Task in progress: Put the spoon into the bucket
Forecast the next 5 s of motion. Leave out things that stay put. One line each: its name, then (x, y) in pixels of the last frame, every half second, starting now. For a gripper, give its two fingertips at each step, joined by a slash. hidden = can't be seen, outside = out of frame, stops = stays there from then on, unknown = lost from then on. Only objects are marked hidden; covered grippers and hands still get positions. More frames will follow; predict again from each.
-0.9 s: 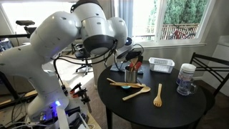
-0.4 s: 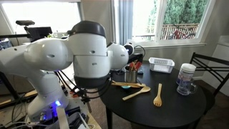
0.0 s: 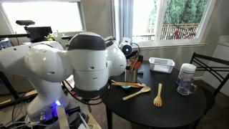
gripper: (122, 47)/(121, 48) (121, 41)/(120, 42) (128, 50)/(127, 51) (129, 51)/(128, 51) (127, 47)/(126, 48) (126, 44)/(125, 44) (128, 43)/(126, 45) (132, 44)/(125, 46) (133, 48)/(125, 51) (131, 49)/(124, 54) (132, 51)/(125, 55)

